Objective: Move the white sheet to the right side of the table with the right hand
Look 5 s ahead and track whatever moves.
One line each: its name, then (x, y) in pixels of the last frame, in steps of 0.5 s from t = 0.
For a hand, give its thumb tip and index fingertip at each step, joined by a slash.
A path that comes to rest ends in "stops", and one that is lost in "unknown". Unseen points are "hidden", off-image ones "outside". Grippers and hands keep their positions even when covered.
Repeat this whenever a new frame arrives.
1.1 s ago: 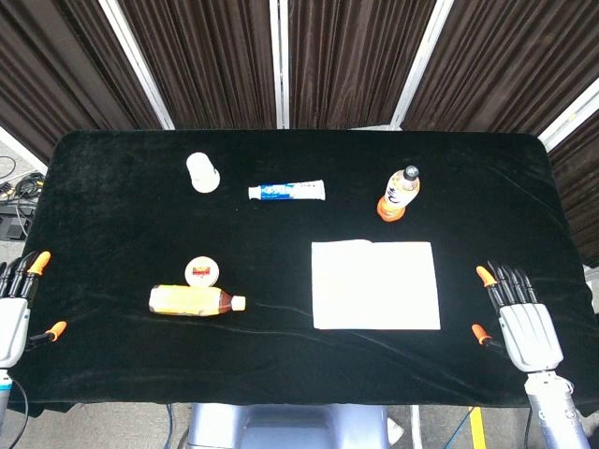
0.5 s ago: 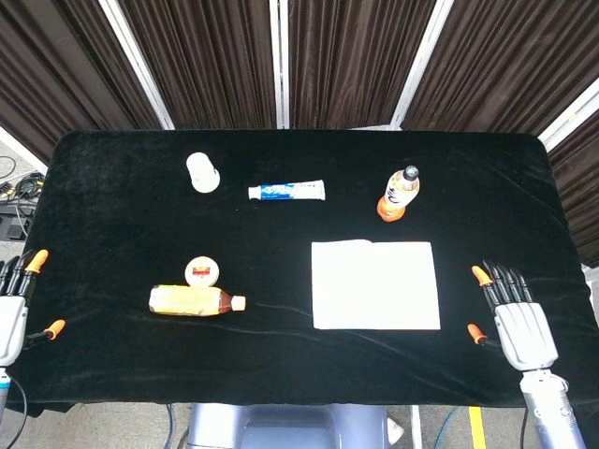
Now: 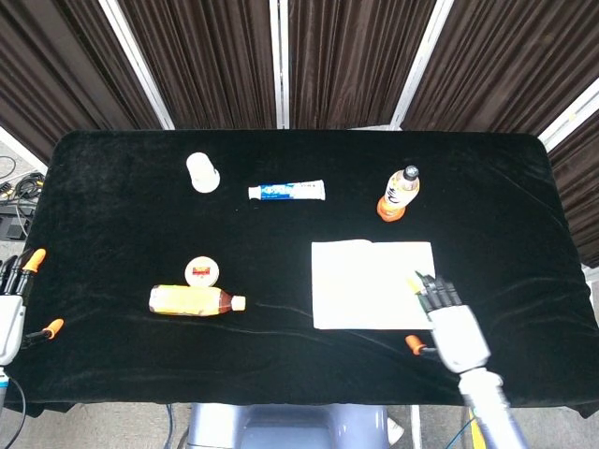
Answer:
white notebook with orange cover: (375, 285) (375, 285) (375, 285) (375, 285) (376, 281) (377, 274) (393, 266) (414, 267) (430, 271) (441, 275) (449, 277)
right robot hand: (407, 337)/(408, 278) (360, 350)/(355, 293) (345, 344)/(342, 287) (340, 336)/(340, 281) (341, 325)/(343, 275) (343, 310)/(347, 268) (364, 293)/(373, 251) (423, 291)/(442, 248) (456, 298)/(478, 249) (475, 302)/(503, 248) (487, 302)/(521, 247)

